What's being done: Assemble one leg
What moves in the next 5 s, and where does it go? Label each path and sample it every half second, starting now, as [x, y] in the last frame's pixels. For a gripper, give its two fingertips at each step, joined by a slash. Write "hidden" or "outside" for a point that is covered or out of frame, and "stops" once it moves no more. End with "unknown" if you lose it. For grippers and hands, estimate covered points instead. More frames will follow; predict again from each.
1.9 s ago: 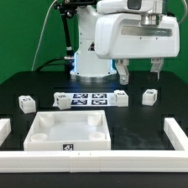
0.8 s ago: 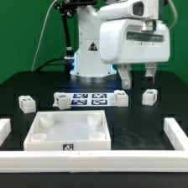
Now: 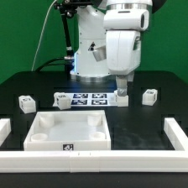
white square tabletop: [68, 131] [68, 131] [68, 131] [68, 131] [68, 131] [67, 132] [66, 133] [72, 133] [106, 133] [126, 134] [135, 135]
gripper: [124, 94]/[131, 90] [99, 102]/[97, 95] [97, 105]/[96, 97] [83, 115]/[83, 106] [77, 122]/[78, 112] [77, 121]/[78, 115] [78, 118]/[78, 117] [78, 118]/[78, 117] [112, 119]/[111, 118] [130, 120]/[130, 119] [137, 120]/[136, 119]

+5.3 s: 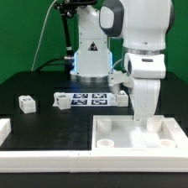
gripper: [137, 121]/[136, 119] [138, 125]/[135, 115] [138, 126]/[135, 114] [141, 105]/[138, 96] [138, 103]/[139, 94] [127, 98]/[145, 93] [128, 97]/[152, 95] [131, 94]/[157, 95] [134, 93]/[158, 94] [141, 93]/[164, 94] [138, 93]/[161, 95]

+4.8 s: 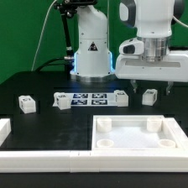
white table leg with tags: [150, 97] [150, 97] [149, 97] [148, 97] [147, 98] [147, 98] [148, 98] [147, 88] [148, 89] [150, 84] [153, 80]
gripper: [140, 93]/[164, 95] [135, 92]/[158, 94] [136, 91]/[159, 93] [138, 93]/[160, 95] [139, 95]/[157, 97] [143, 95]/[153, 96] [143, 95]/[153, 96] [141, 87]/[152, 88] [142, 86]/[153, 86] [143, 85]/[155, 85] [148, 80]/[160, 79]

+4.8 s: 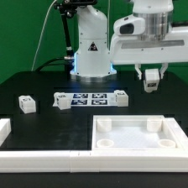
white table leg with tags: [152, 80] [155, 80] [158, 80] [158, 88] [164, 92] [167, 97] [165, 108] [163, 113] [171, 116] [172, 119] [171, 122]
gripper: [145, 79]/[157, 79] [151, 80]/[163, 78] [152, 79]/[164, 77] [147, 86]/[159, 84] [157, 91]/[170, 89] [158, 92]/[170, 90] [158, 108]/[172, 106] [153, 112]/[167, 110] [161, 114]/[176, 112] [162, 116]/[177, 114] [161, 120]/[175, 118]

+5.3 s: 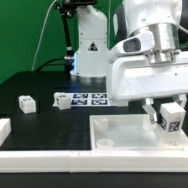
white table leg with tags: [170, 124] [169, 123] [168, 123] [167, 123] [167, 123] [167, 123] [167, 123] [167, 123] [167, 123] [167, 123] [164, 123]
gripper: [160, 123]/[175, 121] [159, 122]/[173, 120] [153, 122]/[178, 120] [149, 123]/[182, 119] [149, 111]/[183, 108] [152, 113]/[185, 108] [145, 116]/[178, 110] [145, 116]/[177, 110] [142, 124]/[175, 116] [148, 123]/[181, 116] [156, 122]/[171, 118]

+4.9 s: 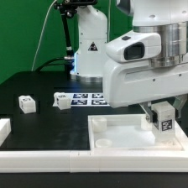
white table leg with tags: [164, 123] [165, 123] [165, 121] [167, 122] [170, 123] [171, 123] [172, 123] [169, 123] [167, 123] [166, 123] [165, 123]
gripper: [155, 122]/[171, 118] [156, 121]/[172, 119] [158, 119]/[173, 121] [165, 116]/[175, 122] [169, 116]/[176, 122] [155, 113]/[181, 125] [151, 117]/outside [148, 121]/[186, 118] [158, 120]/[175, 119] [158, 119]/[175, 120] [157, 117]/[171, 122]

